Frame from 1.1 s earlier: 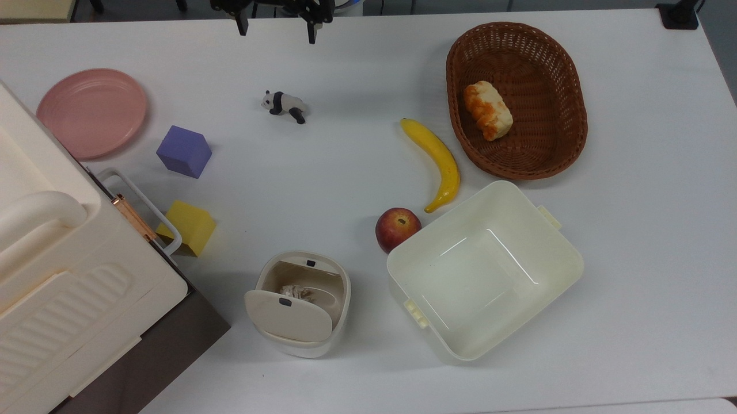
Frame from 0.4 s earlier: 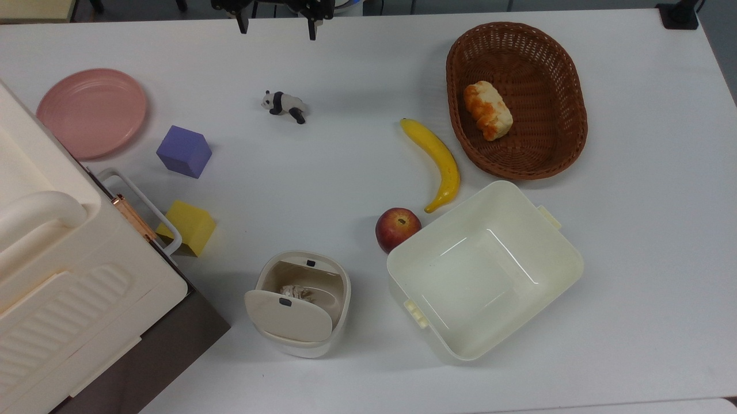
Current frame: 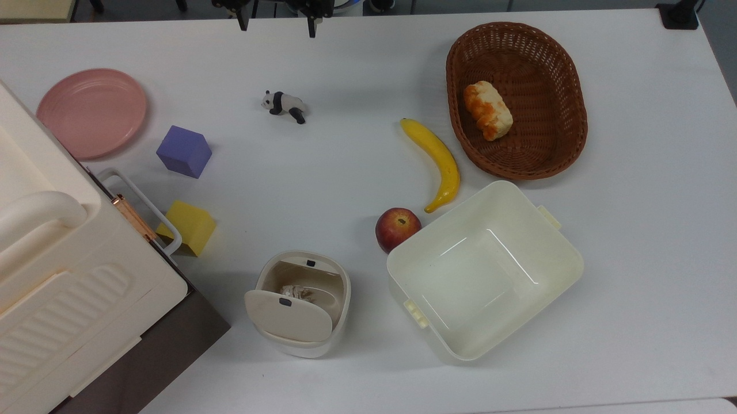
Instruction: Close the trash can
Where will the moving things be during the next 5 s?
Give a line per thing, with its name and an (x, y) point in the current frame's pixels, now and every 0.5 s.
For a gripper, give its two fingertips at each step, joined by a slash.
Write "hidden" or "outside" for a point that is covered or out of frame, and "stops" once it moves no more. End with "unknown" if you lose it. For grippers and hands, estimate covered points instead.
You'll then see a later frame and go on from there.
gripper: (250, 28)/(311, 34) (261, 35)/(306, 43) (279, 73)/(281, 74) (236, 138)/(238, 138) (230, 207)/(232, 207) (247, 212)/(249, 213) (231, 254)/(234, 254) (233, 279)/(236, 279) (242, 297)/(245, 297) (257, 301)/(260, 301) (262, 303)/(265, 303)

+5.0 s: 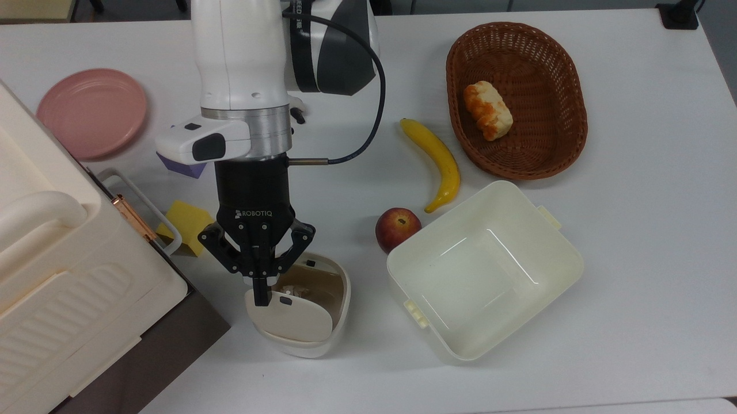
white trash can lid: (289, 315) (291, 310) (294, 305) (296, 301) (298, 298) stops
gripper: (262, 303)/(265, 303) (264, 306)/(268, 306) (277, 294)/(281, 294) (282, 283)/(285, 283) (290, 276)/(294, 276) (292, 269)/(296, 269) (298, 266)/(301, 266) (301, 267)/(304, 267) (295, 261)/(298, 260) (295, 139)/(307, 137) (270, 31)/(322, 24)

